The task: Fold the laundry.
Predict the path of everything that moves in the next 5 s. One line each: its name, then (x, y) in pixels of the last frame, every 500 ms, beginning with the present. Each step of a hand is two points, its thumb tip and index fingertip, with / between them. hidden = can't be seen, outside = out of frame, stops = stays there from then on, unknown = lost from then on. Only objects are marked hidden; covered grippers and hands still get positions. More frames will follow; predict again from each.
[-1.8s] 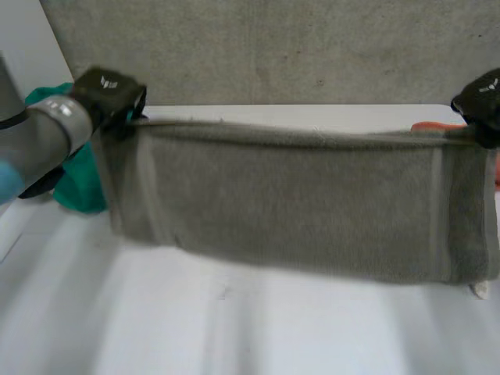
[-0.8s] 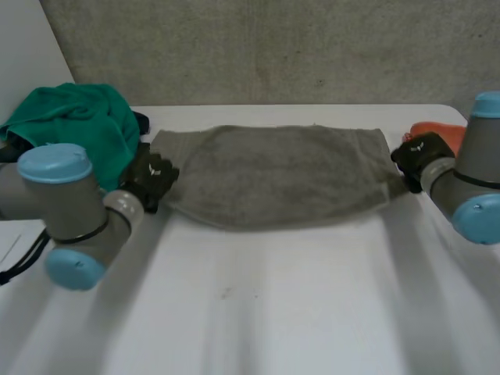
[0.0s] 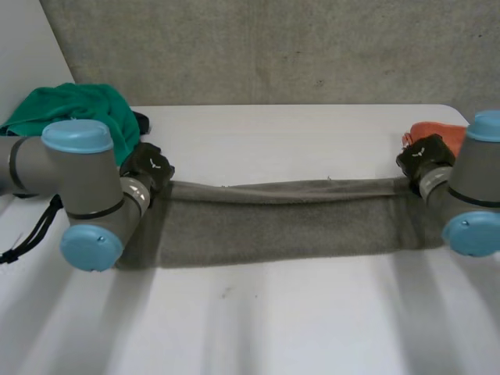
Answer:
grey towel: (281, 222) (275, 220) (275, 220) (332, 227) (323, 230) (288, 239) (288, 243) (276, 248) (273, 248) (273, 248) (264, 234)
left robot hand: (160, 195)/(170, 180) (152, 159)/(177, 98) (171, 197)/(196, 130) (170, 197)/(195, 129) (163, 195)/(190, 123) (168, 201)/(196, 128) (185, 205)/(210, 129) (246, 222)/(262, 144) (238, 250)/(248, 178) (270, 210)/(325, 130) (282, 206)/(347, 125)
right robot hand: (414, 188)/(402, 168) (431, 131)/(418, 62) (434, 242)/(416, 202) (497, 220)/(498, 199) (371, 187)/(336, 147) (328, 227)/(291, 167) (335, 213)/(313, 168) (323, 231)/(301, 168) (330, 245)/(303, 182) (307, 295)/(271, 230) (290, 275)/(263, 230)

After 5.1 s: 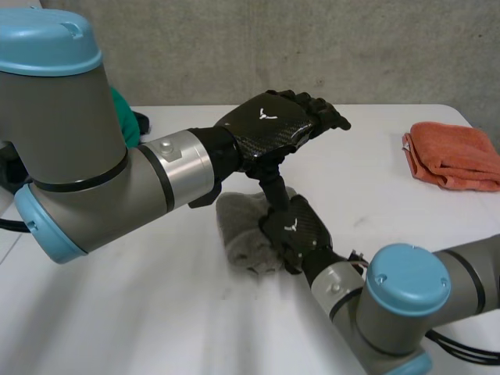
grey towel: (262, 230) (426, 51) (466, 130) (465, 143) stops
green towel: (80, 143) (80, 143) (80, 143) (80, 143) (80, 143) (89, 126) (160, 98) (272, 233) (209, 196) (186, 167) (208, 147)
reacher grabber tool: hidden hidden hidden hidden hidden hidden hidden hidden (355, 162) (359, 134) (371, 94)
left robot hand: (282, 208)/(347, 127) (292, 136)/(359, 30) (291, 157)/(354, 60) (265, 159)/(321, 69) (130, 149)/(155, 88) (89, 121)/(98, 96) (156, 73)/(170, 40) (260, 231)/(286, 163) (172, 264)/(194, 204) (134, 259)/(151, 206) (137, 237)/(152, 189)
right robot hand: (287, 267)/(263, 227) (453, 66)/(437, 35) (496, 133)/(483, 98) outside (371, 247)/(335, 181) (375, 263)/(339, 196) (387, 243)/(354, 172) (399, 235)/(378, 162) (373, 250)/(350, 174) (350, 265)/(326, 193) (350, 273)/(327, 201)

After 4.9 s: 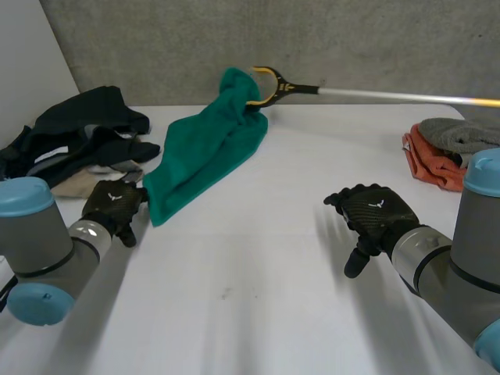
green towel: (207, 148) (212, 142) (207, 148) (207, 147) (199, 137) (169, 127) (215, 141) (286, 161) (289, 185) (293, 208) (290, 215)
left robot hand: (130, 243)/(145, 194) (161, 214)/(177, 172) (159, 198)/(177, 153) (156, 204)/(175, 171) (150, 154)/(162, 126) (160, 55)/(171, 20) (163, 67)/(174, 40) (112, 134)/(124, 108) (126, 149)/(137, 123) (140, 163)/(151, 138) (147, 174)/(157, 149)
right robot hand: (350, 273)/(327, 201) (351, 273)/(327, 202) (351, 275)/(327, 203) (350, 274)/(327, 203) (347, 249)/(328, 180) (314, 180)/(309, 123) (272, 171)/(267, 145) (384, 120)/(369, 95) (391, 165)/(380, 139) (397, 210)/(390, 183) (397, 230)/(390, 204)

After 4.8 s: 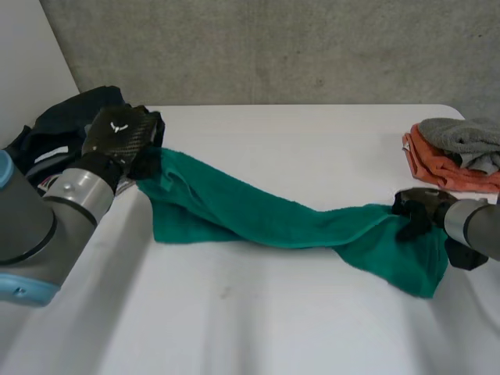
green towel: (295, 223) (283, 203) (271, 189) (262, 197) (262, 197) (262, 197) (263, 196) (268, 195) (275, 125) (273, 84) (269, 216)
left robot hand: (148, 172)/(159, 147) (145, 177)/(155, 152) (139, 190)/(151, 162) (124, 225)/(142, 186) (122, 232)/(133, 195) (130, 223)/(143, 193) (132, 210)/(145, 185) (109, 182)/(123, 157) (78, 152)/(95, 127) outside (138, 246)/(155, 215)
right robot hand: (401, 237)/(396, 209) (392, 219)/(381, 195) (385, 209)/(369, 187) (387, 227)/(370, 202) (386, 229)/(368, 203) (385, 230)/(368, 204) (387, 226)/(370, 201) (424, 190)/(404, 167) (477, 145)/(449, 121) outside (430, 236)/(406, 210)

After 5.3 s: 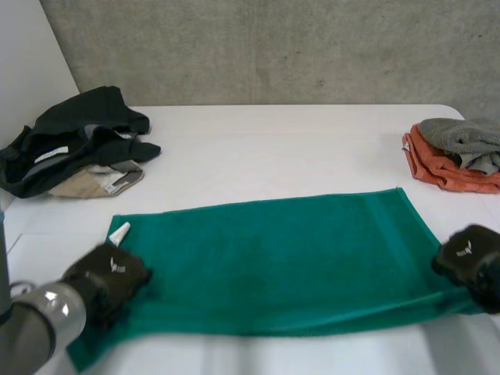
green towel: (273, 270) (271, 249) (270, 241) (269, 241) (268, 240) (267, 240) (267, 240) (293, 242) (316, 248) (277, 253) (259, 251)
left robot hand: (121, 314)/(146, 281) (136, 249)/(158, 198) (149, 226)/(169, 168) (156, 228)/(176, 170) (141, 216)/(161, 151) (138, 209)/(160, 141) (145, 212)/(168, 140) (150, 210)/(172, 135) (152, 202)/(174, 123) (163, 199)/(187, 117) (167, 199)/(192, 114)
right robot hand: (473, 295)/(439, 270) (402, 217)/(378, 183) (392, 221)/(367, 173) (421, 273)/(388, 209) (437, 272)/(408, 218) outside (464, 252)/(443, 207) (461, 235)/(449, 212) (456, 223)/(438, 186) (355, 270)/(322, 206) (295, 255)/(257, 203)

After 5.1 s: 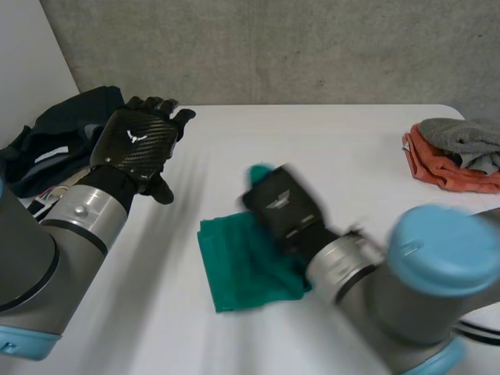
grey towel: (465, 143) (465, 143) (465, 143) (465, 143) (465, 143) (465, 143) (465, 148) stops
green towel: (256, 250) (256, 254) (254, 257) (251, 258) (241, 247) (301, 146) (397, 127) (479, 133) (481, 134) stops
black garment: (76, 141) (76, 141) (76, 141) (76, 141) (76, 141) (76, 141) (76, 141) (76, 141) (76, 141) (76, 141) (78, 125)
left robot hand: (167, 199)/(192, 114) (213, 238)/(230, 160) (243, 235)/(273, 158) (262, 206)/(320, 122) (271, 207)/(336, 123) (271, 154)/(335, 56) (276, 143)/(336, 41) (263, 145)/(315, 48) (173, 146)/(207, 70) (82, 148)/(99, 92) (66, 87)/(78, 52)
right robot hand: (285, 248)/(247, 202) (291, 257)/(264, 195) (292, 278)/(263, 210) (288, 308)/(251, 239) (273, 280)/(245, 227) (329, 151)/(311, 107) outside outside outside (371, 223)/(337, 157) (383, 241)/(350, 174)

